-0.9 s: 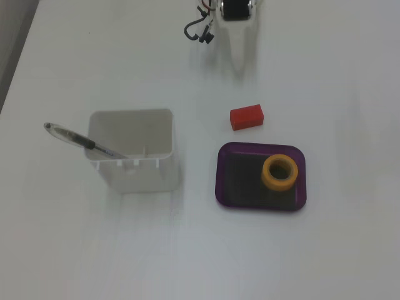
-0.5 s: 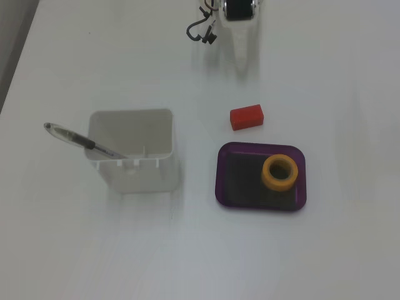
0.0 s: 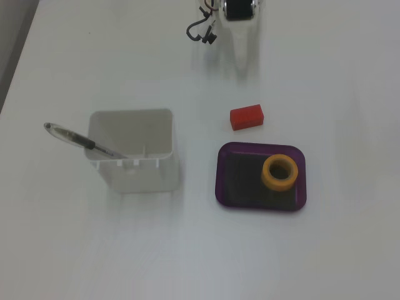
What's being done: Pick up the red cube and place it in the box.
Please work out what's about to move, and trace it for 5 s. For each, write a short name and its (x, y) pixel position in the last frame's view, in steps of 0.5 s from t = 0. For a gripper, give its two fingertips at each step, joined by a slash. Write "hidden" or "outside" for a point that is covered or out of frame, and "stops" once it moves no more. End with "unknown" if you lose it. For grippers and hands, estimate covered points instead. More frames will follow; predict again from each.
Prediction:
red block: (247, 118) (247, 118) (247, 118) (247, 118) (247, 118) (247, 118) (240, 115) (236, 111) (237, 134) (236, 149) (254, 151)
gripper: (241, 64)/(241, 65) (240, 62)/(240, 62) (226, 51)/(226, 52) (252, 78)/(258, 87) (250, 98)/(256, 109) (250, 109)/(256, 121) (248, 113)/(250, 118) (241, 108)/(242, 112) (246, 136)/(246, 139) (244, 150)/(244, 154) (262, 150)/(262, 154)

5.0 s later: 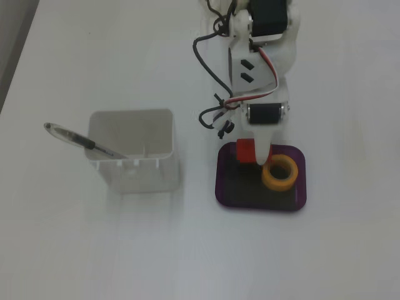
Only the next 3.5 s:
red block: (254, 151) (253, 151) (252, 161) (247, 161) (242, 162) stops
gripper: (262, 150)/(262, 154) (261, 150)/(261, 154) (252, 155)/(253, 159) (249, 155)/(249, 160) (248, 148)/(248, 159) (249, 105)/(247, 122) (245, 38)/(243, 43) (227, 66)/(223, 71)

